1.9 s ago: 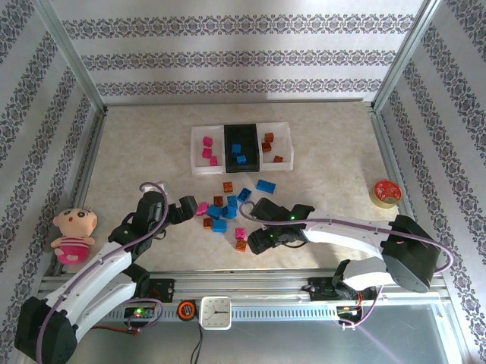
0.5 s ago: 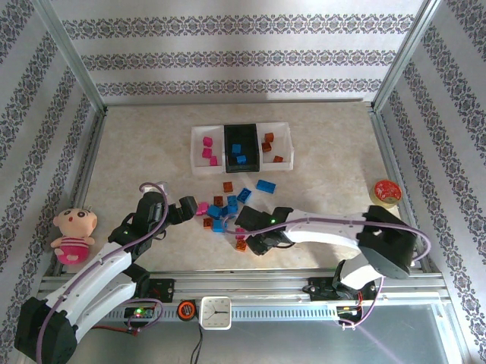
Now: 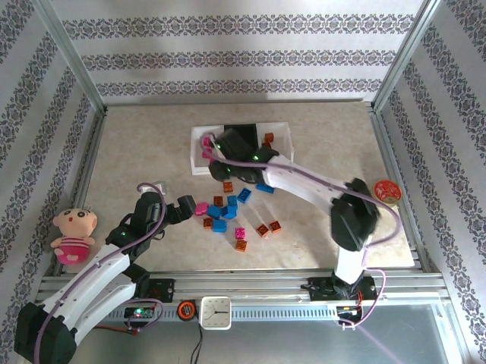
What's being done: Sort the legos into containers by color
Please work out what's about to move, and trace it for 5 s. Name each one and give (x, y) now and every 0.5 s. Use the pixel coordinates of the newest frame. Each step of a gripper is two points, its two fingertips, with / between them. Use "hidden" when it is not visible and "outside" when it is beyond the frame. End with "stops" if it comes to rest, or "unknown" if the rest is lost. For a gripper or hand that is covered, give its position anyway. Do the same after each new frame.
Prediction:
pink lego brick: (198, 211) (198, 211) (198, 211) (198, 211) (200, 210) (210, 207) (211, 206) (211, 206) (211, 206) hidden hidden
pink lego brick: (204, 207) (204, 207) (204, 207) (204, 207) (206, 206) (215, 204) (216, 202) (216, 202) (216, 202) hidden (219, 199)
robot's left gripper: (168, 207)/(191, 201) (173, 207)/(196, 202) (188, 203)/(203, 202) (178, 205)/(192, 203) (180, 209)/(194, 207) (187, 210)/(202, 209) (186, 209)/(196, 209) (191, 178)/(199, 177) (195, 149)/(211, 147) (201, 188)/(218, 188) (209, 208)/(225, 211)
robot's right gripper: (216, 170)/(222, 167) (200, 146)/(216, 142) (214, 153)/(233, 150) (236, 160)/(255, 158) (239, 158)/(258, 157) (241, 160)/(260, 159) (241, 160)/(261, 159) (247, 161)/(267, 160) (254, 170)/(273, 169) (254, 173)/(274, 172) (255, 176)/(274, 175)

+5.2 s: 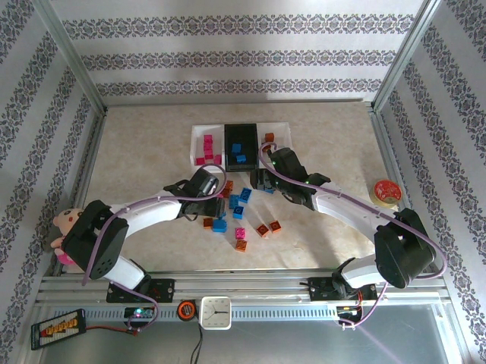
blue lego brick: (220, 213) hidden hidden hidden hidden hidden (244, 152) (248, 154) stops
robot's left gripper: (207, 206)/(220, 208) (194, 205)/(211, 205) (199, 212)/(216, 213) (202, 208)/(215, 209) (209, 189)/(221, 190) (236, 141)/(247, 141) (230, 135)/(250, 134) (201, 178)/(224, 175) (186, 187)/(210, 184) (181, 191)/(205, 188) (179, 197)/(203, 193)
robot's right gripper: (255, 176)/(274, 175) (255, 176)/(274, 175) (255, 176)/(274, 175) (256, 177)/(275, 176) (261, 175)/(280, 175) (268, 183)/(288, 183) (266, 193)/(286, 193) (258, 179)/(278, 184) (262, 181)/(277, 184) (257, 170)/(270, 171) (234, 138)/(247, 138)

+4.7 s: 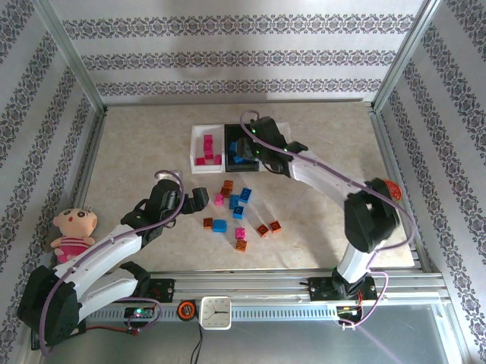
robot's left gripper: (179, 196)/(204, 192) (179, 200)/(203, 196) (188, 202)/(207, 200) (196, 200)/(206, 199) (200, 171)/(208, 170) (203, 144)/(210, 143) (197, 146)/(215, 142) (176, 175)/(198, 167) (159, 183)/(182, 175) stops
robot's right gripper: (243, 147)/(256, 147) (229, 135)/(248, 135) (235, 141)/(256, 141) (246, 153)/(267, 153) (255, 169)/(276, 169) (259, 179)/(280, 179) (244, 190)/(264, 188) (213, 197)/(227, 194) (214, 199)/(225, 198) (217, 199)/(224, 198) (215, 181)/(219, 180)

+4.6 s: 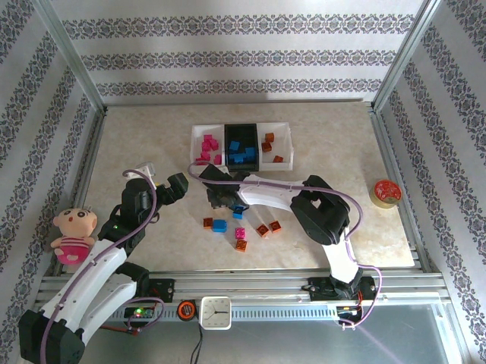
robot's left gripper: (159, 184)/(182, 176) (161, 188)/(184, 181) (164, 192)/(186, 184) (164, 193)/(187, 185) (164, 197)/(187, 189) (164, 200)/(187, 192) (165, 201)/(187, 193) (165, 201)/(188, 193) (170, 199)/(193, 192) (183, 204)/(203, 200) (205, 219)/(222, 222)
robot's right gripper: (218, 199)/(222, 198) (214, 167)/(218, 166) (204, 146)/(212, 145) (212, 152)/(229, 148) (234, 209)/(254, 204) (232, 209)/(249, 208) (234, 209)/(248, 208) (241, 202)/(247, 201) (238, 140)/(245, 140) (234, 137)/(251, 135) (244, 147)/(265, 146)

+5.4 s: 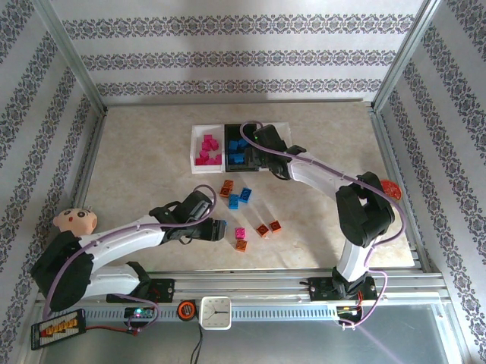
blue lego brick: (219, 225) hidden hidden hidden hidden (242, 150) hidden (245, 137) stops
robot's left gripper: (208, 230)/(222, 232) (211, 221)/(226, 224) (216, 225)/(230, 230) (221, 206)/(231, 209) (230, 147)/(240, 147) (234, 134)/(252, 133) (214, 159)/(236, 156) (201, 177)/(223, 174) (196, 181)/(219, 178) (193, 182)/(215, 179) (188, 190)/(211, 187)
robot's right gripper: (252, 156)/(272, 155) (258, 155)/(278, 155) (261, 156)/(281, 157) (264, 160)/(284, 162) (271, 172)/(291, 175) (264, 189)/(285, 190) (259, 226)/(277, 221) (259, 242)/(274, 237) (254, 235)/(269, 227) (260, 229)/(266, 226) (259, 152)/(266, 151)

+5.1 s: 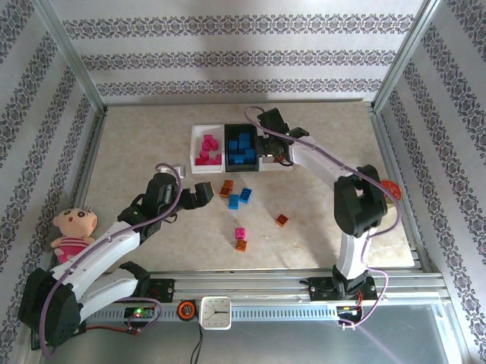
orange lego brick: (282, 220) (282, 220) (282, 220) (282, 220) hidden hidden hidden hidden hidden hidden (278, 140)
robot's left gripper: (187, 191)/(210, 188) (187, 197)/(210, 194) (187, 198)/(209, 195) (186, 200)/(208, 197) (186, 203)/(208, 199) (186, 204)/(208, 200) (186, 204)/(208, 200) (187, 205)/(209, 201) (184, 204)/(207, 200) stops
robot's right gripper: (262, 147)/(268, 147) (265, 145)/(284, 146) (265, 177)/(286, 176) (268, 216)/(289, 212) (273, 224)/(282, 222) (268, 190)/(275, 189) (271, 138)/(280, 139) (265, 136)/(285, 139) (241, 184)/(261, 180) (240, 203)/(256, 197) (237, 202)/(254, 197)

